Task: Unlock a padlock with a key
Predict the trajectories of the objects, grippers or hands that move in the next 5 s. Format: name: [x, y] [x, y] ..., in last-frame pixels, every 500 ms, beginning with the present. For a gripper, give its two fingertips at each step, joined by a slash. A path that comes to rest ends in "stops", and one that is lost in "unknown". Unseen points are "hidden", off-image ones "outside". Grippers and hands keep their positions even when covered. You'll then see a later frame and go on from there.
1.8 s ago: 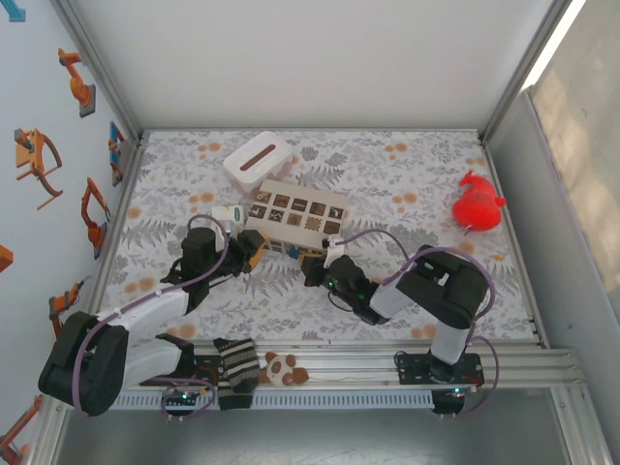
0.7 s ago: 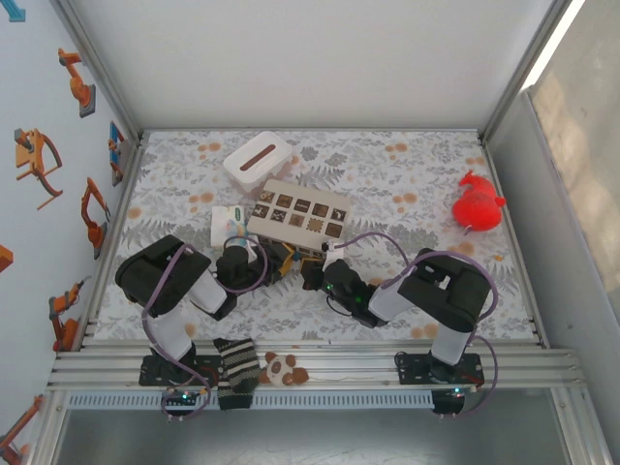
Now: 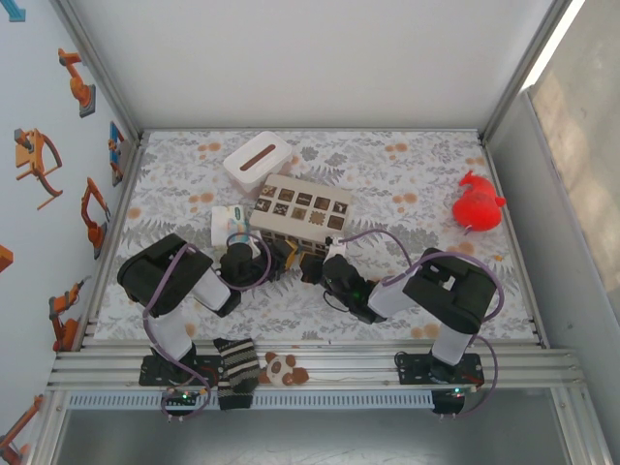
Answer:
robot's left gripper: [298, 250]/[298, 246] [299, 247]/[300, 242] [300, 243]/[300, 241] [301, 242]/[301, 240] [301, 242]/[301, 240] [303, 240]/[303, 237] [302, 235]/[303, 233] stops
robot's right gripper: [302, 254]/[302, 254] [300, 254]/[300, 254] [296, 252]/[303, 255] [309, 244]/[324, 240] [314, 264]/[321, 244] [311, 257]/[312, 243] [305, 246]/[307, 235] [305, 245]/[306, 239] [302, 242]/[303, 239] stops

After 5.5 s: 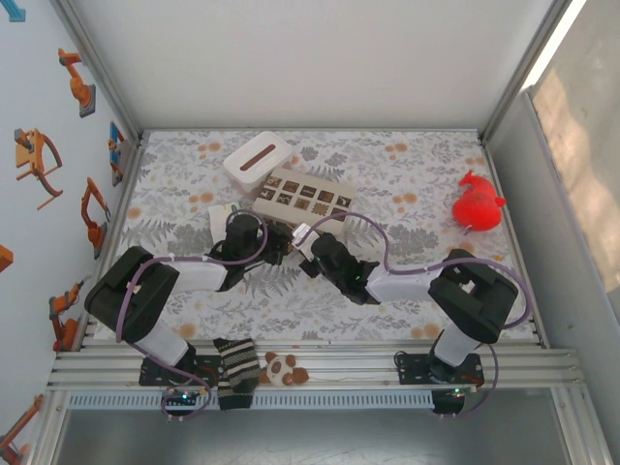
beige box with picture tiles: [304, 206] [307, 208] [307, 208] [307, 208] [307, 208] [307, 208] [307, 208] [308, 207] [309, 207] [308, 212] [305, 220]
robot's left gripper: [300, 234]/[300, 232] [305, 239]/[305, 237] [305, 239]/[306, 237] [305, 238]/[306, 236] [305, 238]/[305, 236] [304, 238]/[305, 235] [304, 237]/[304, 235] [303, 241]/[304, 239] [298, 245]/[300, 235] [272, 241]/[276, 227] [274, 250]/[279, 236]
robot's right gripper: [301, 241]/[301, 241] [303, 251]/[308, 245] [307, 254]/[312, 245] [303, 248]/[306, 241] [305, 243]/[305, 242] [305, 242]/[305, 242] [304, 242]/[304, 242] [303, 247]/[303, 246] [305, 245]/[305, 245] [303, 248]/[303, 248] [300, 263]/[300, 263]

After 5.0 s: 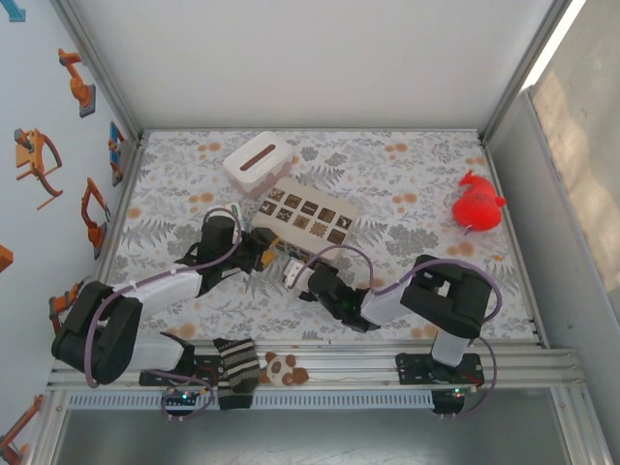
beige box with picture tiles: [305, 220] [306, 219] [307, 218] [307, 216] [307, 214] [306, 211] [307, 207] [311, 206] [316, 210] stops
small blue padlock: hidden hidden hidden hidden hidden hidden [298, 238] [302, 235] [313, 243] stops
robot's left gripper: [275, 250]/[279, 237] [292, 255]/[295, 248] [294, 253]/[297, 247] [295, 249]/[296, 247] [294, 243]/[295, 242] [293, 240]/[294, 238] [295, 237]/[296, 235] [280, 244]/[289, 231] [250, 230]/[261, 216] [251, 220]/[263, 206] [253, 194]/[270, 184]
robot's right gripper: [300, 263]/[300, 263] [301, 261]/[301, 261] [300, 260]/[300, 260] [300, 257]/[300, 257] [298, 250]/[298, 250] [296, 246]/[296, 246] [299, 243]/[299, 243] [306, 242]/[306, 242] [316, 252]/[316, 252] [321, 255]/[327, 259] [321, 243]/[332, 248]

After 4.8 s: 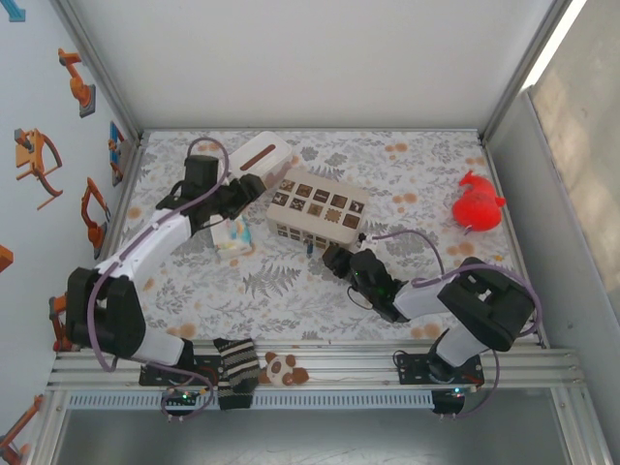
beige box with picture tiles: [317, 211] [318, 208] [321, 205] [324, 204] [324, 204] [321, 202] [320, 202] [319, 202] [319, 201] [322, 201] [325, 201]
small blue padlock: [310, 247] [311, 244] [319, 239] [324, 237] hidden hidden hidden hidden [324, 238] [331, 238] hidden
small silver key: [309, 256] [308, 252] [314, 245] [319, 242] hidden hidden [318, 243] [318, 244] [320, 245] [326, 243] hidden
robot's left gripper: [250, 200]/[264, 187] [262, 202]/[279, 193] [270, 217]/[284, 210] [274, 222]/[288, 215] [274, 222]/[288, 215] [274, 222]/[288, 214] [274, 221]/[288, 214] [273, 221]/[287, 214] [273, 221]/[287, 214] [274, 224]/[288, 218] [270, 227]/[284, 219]
robot's right gripper: [327, 247]/[336, 252] [319, 233]/[332, 241] [338, 216]/[351, 225] [332, 224]/[347, 231] [320, 227]/[333, 232] [317, 227]/[326, 231] [321, 229]/[326, 231] [325, 230]/[325, 230] [328, 229]/[328, 229] [336, 228]/[336, 228] [343, 225]/[343, 225]

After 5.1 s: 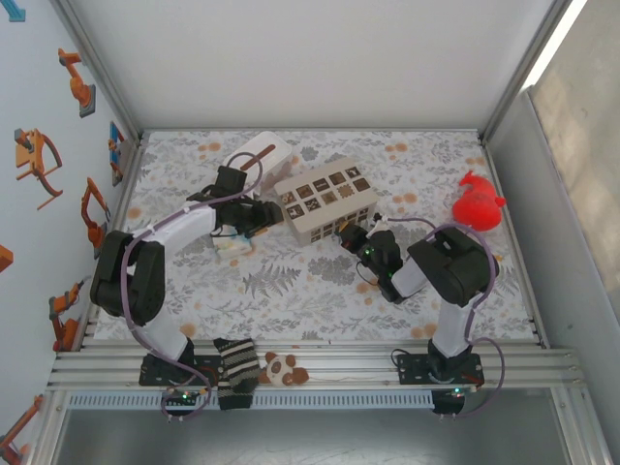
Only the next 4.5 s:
small blue padlock: hidden hidden hidden [355, 278] [350, 291] stops
small silver key: hidden hidden hidden [355, 284] [348, 298] stops
robot's left gripper: [269, 226]/[283, 219] [300, 206]/[314, 201] [257, 195]/[276, 192] [207, 201]/[235, 198] [186, 207]/[219, 201] [150, 230]/[186, 216] [141, 230]/[175, 215] [172, 223]/[206, 218] [172, 226]/[204, 222] [171, 214]/[203, 210]
robot's right gripper: [344, 223]/[344, 223] [349, 223]/[349, 223] [362, 216]/[362, 216] [353, 270]/[353, 270] [341, 275]/[353, 276] [392, 222]/[418, 223] [429, 231]/[465, 237] [421, 220]/[455, 225] [424, 211]/[457, 216] [423, 211]/[456, 217]

